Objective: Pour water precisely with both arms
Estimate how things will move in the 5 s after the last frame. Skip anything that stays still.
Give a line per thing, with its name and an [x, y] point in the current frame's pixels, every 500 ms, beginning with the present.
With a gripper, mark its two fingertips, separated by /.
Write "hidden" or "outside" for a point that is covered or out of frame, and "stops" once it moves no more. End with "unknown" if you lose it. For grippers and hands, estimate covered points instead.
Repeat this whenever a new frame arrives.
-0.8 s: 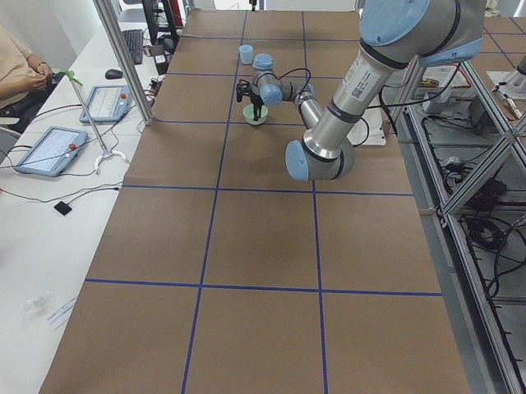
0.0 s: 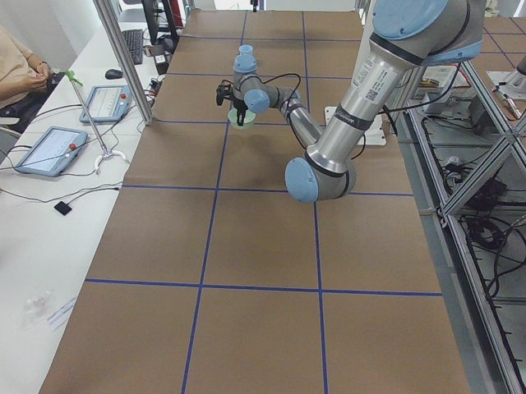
light green bowl: [242, 117] [237, 149] [234, 179] [235, 203] [234, 210] [233, 214] hidden hidden hidden [233, 211] [233, 211]
robot's left gripper: [241, 126]/[241, 126] [231, 157]/[231, 157] [228, 189]/[228, 189] [228, 211]/[228, 210] [226, 225]/[228, 221] [209, 231]/[217, 211] [191, 254]/[204, 229] [185, 279]/[200, 251] [198, 310]/[211, 279] [216, 321]/[226, 289] [221, 309]/[229, 277]

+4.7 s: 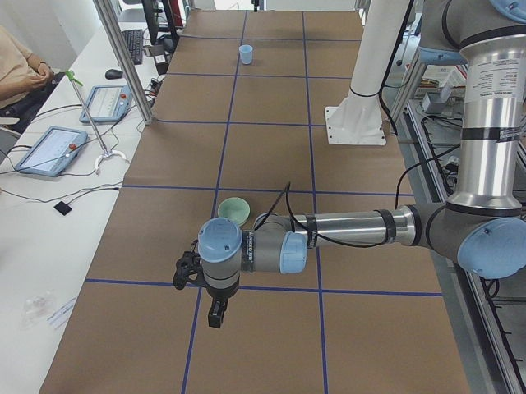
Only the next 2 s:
robot's left gripper: [219, 320]/[229, 288] [221, 302]/[229, 271] stops

